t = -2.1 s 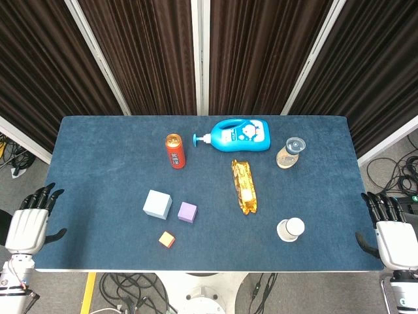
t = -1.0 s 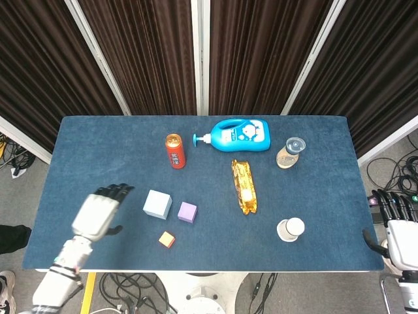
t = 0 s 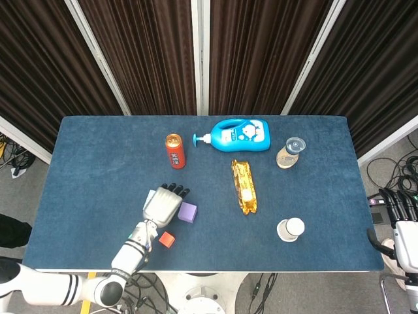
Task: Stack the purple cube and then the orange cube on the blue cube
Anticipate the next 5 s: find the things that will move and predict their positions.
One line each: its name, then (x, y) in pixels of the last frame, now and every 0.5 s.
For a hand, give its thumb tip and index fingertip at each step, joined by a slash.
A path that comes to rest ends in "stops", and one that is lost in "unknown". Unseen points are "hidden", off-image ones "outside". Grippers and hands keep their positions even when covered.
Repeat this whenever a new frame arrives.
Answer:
purple cube: (187, 212) (187, 212) (187, 212) (187, 212) (188, 207) (177, 203) (163, 204) (163, 202) (163, 203) (159, 201) (157, 201)
left robot hand: (174, 216)/(189, 190) (183, 218)/(199, 195) (185, 220)/(202, 198) (186, 220)/(203, 200) (185, 215)/(204, 194) (174, 211)/(192, 187) (161, 213)/(182, 192) (159, 212)/(182, 190) (159, 212)/(180, 190) (157, 210)/(177, 189) (155, 209)/(175, 190)

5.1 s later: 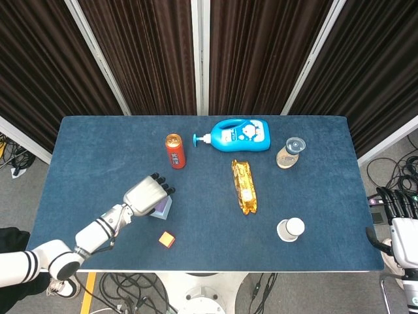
left robot hand: (155, 209)/(174, 190) (152, 211)/(175, 187) (128, 214)/(153, 184) (99, 236)/(117, 206) (130, 251)/(143, 225) (150, 252)/(161, 225) (156, 250)/(174, 232) (162, 249)/(186, 237) (163, 248)/(188, 234) (163, 247)/(186, 235) (161, 246)/(183, 236)

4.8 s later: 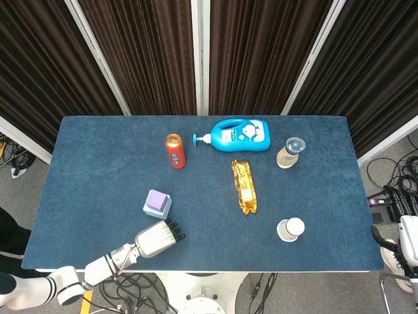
orange cube: hidden (163, 238) (122, 219) (106, 192) (138, 185) (148, 191) (153, 198) stops
left robot hand: (163, 246)/(185, 236) (159, 245)/(180, 236) (119, 228)/(136, 212) (107, 200)/(120, 181) (133, 194)/(155, 181) (145, 200)/(167, 186) (152, 206)/(171, 195) (154, 206)/(172, 195) (156, 206)/(174, 194) (153, 207)/(171, 193) (132, 207)/(158, 182)

